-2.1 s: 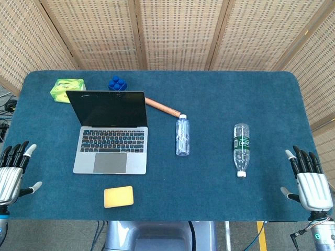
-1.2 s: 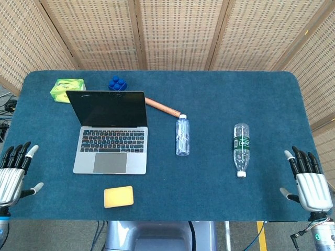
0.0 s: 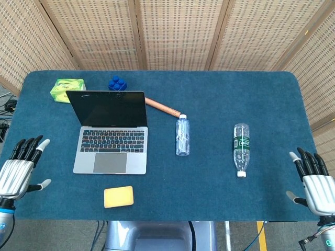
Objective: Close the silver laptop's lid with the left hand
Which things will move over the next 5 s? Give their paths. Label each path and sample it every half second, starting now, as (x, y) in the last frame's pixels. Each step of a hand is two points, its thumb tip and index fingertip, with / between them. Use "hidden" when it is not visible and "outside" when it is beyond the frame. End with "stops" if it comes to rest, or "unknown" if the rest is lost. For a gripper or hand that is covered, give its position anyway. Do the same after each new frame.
left robot hand: (50, 180)/(49, 141) (65, 158)/(68, 118) (77, 143)/(82, 104) (85, 128)/(90, 92) (90, 105)/(97, 81) (93, 103)/(101, 83) (95, 102)/(102, 83) (92, 101)/(99, 83) (92, 101)/(99, 83) (93, 102)/(101, 86) (93, 103)/(101, 89)
right robot hand: (287, 192)/(291, 153) (287, 192)/(291, 153) (287, 192)/(291, 153) (286, 192)/(289, 153) (285, 191)/(287, 153) stops

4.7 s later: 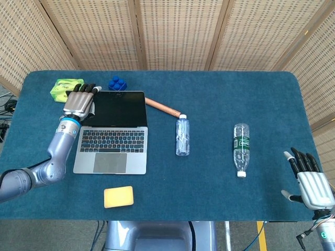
silver laptop: (109, 131) (109, 133) (109, 134) (109, 137) (110, 141) (110, 146) (110, 149) stops
left robot hand: (93, 103)/(101, 88) (93, 103)/(100, 90) (92, 103)/(100, 94) (92, 106)/(101, 99) (91, 111)/(102, 106) (88, 121)/(100, 116) (88, 131)/(101, 127) (89, 148)/(102, 144) (91, 160)/(103, 157) (95, 168)/(103, 165) (94, 166)/(103, 158)

